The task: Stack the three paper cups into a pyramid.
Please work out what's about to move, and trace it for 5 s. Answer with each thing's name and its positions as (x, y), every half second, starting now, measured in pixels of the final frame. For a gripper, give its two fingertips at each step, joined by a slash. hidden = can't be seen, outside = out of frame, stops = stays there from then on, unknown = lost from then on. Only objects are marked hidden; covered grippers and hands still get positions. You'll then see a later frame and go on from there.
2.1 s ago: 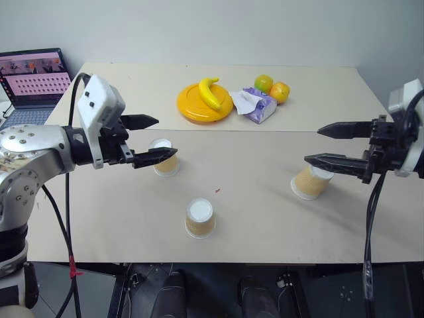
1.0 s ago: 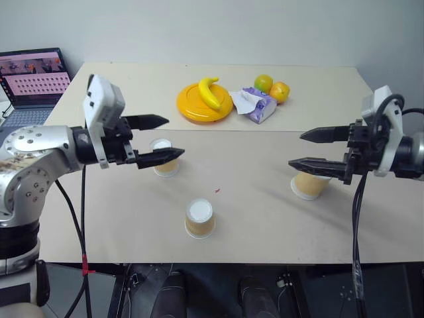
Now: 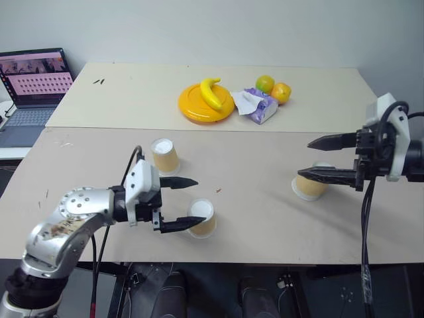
brown paper cup: (200, 219) (200, 219) (203, 213) (241, 172) (247, 175) (247, 180) (246, 185) stops
left gripper: (198, 183)/(207, 218) (205, 191)/(211, 228) (211, 191)/(215, 217) (252, 150)/(255, 176) (259, 122)/(265, 151) (260, 89)/(270, 123) (242, 74)/(257, 108) (150, 126)/(175, 143) (134, 147)/(160, 160) (159, 144)/(183, 156) (162, 138)/(180, 148)
right gripper: (307, 146)/(297, 172) (314, 140)/(303, 166) (325, 138)/(313, 164) (329, 140)/(314, 167) (333, 141)/(315, 167) (332, 142)/(313, 167) (327, 141)/(308, 166) (305, 132)/(293, 158) (295, 129)/(287, 155) (301, 123)/(293, 150) (303, 129)/(295, 156)

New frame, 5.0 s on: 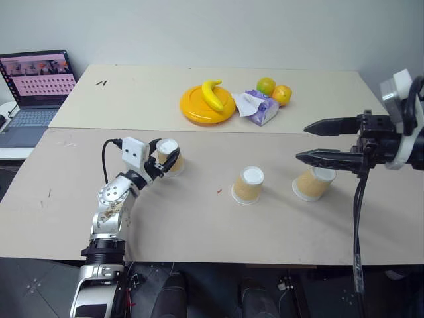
brown paper cup: (246, 185) (246, 185) (250, 185) (256, 185) stops
brown paper cup: (170, 157) (197, 165) (221, 184) (228, 189) stops
brown paper cup: (312, 182) (312, 182) (312, 182) (312, 182) (312, 182) (312, 182) (312, 182) (312, 182) (306, 182) (306, 163) (305, 136)
left gripper: (162, 138)/(180, 148) (195, 142)/(209, 159) (222, 161)/(233, 181) (231, 164)/(243, 187) (228, 155)/(242, 180) (198, 133)/(209, 160) (204, 133)/(214, 162) (203, 129)/(215, 157) (198, 128)/(211, 155) (193, 134)/(207, 161) (190, 144)/(205, 170)
right gripper: (303, 129)/(295, 156) (308, 133)/(299, 158) (317, 131)/(306, 157) (325, 129)/(312, 156) (329, 133)/(315, 159) (339, 162)/(319, 179) (347, 163)/(325, 176) (342, 164)/(321, 174) (324, 167)/(304, 179) (319, 146)/(300, 160) (315, 113)/(297, 133)

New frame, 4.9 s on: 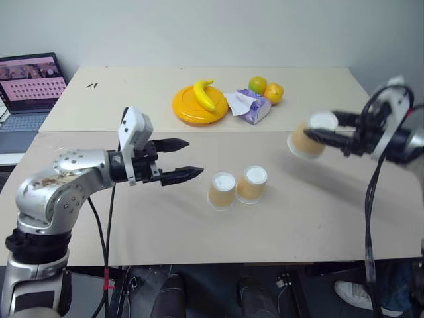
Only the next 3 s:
brown paper cup: (311, 135) (263, 143) (253, 158) (246, 163) (246, 165) (250, 169) (256, 170)
left gripper: (189, 144)/(204, 170) (196, 147)/(211, 172) (200, 148)/(215, 173) (202, 149)/(217, 173) (201, 149)/(217, 174) (196, 150)/(211, 174) (187, 150)/(202, 174)
right gripper: (322, 113)/(303, 131) (269, 118)/(254, 142) (256, 132)/(243, 157) (248, 137)/(234, 161) (245, 138)/(233, 161) (271, 129)/(261, 152) (327, 109)/(316, 134)

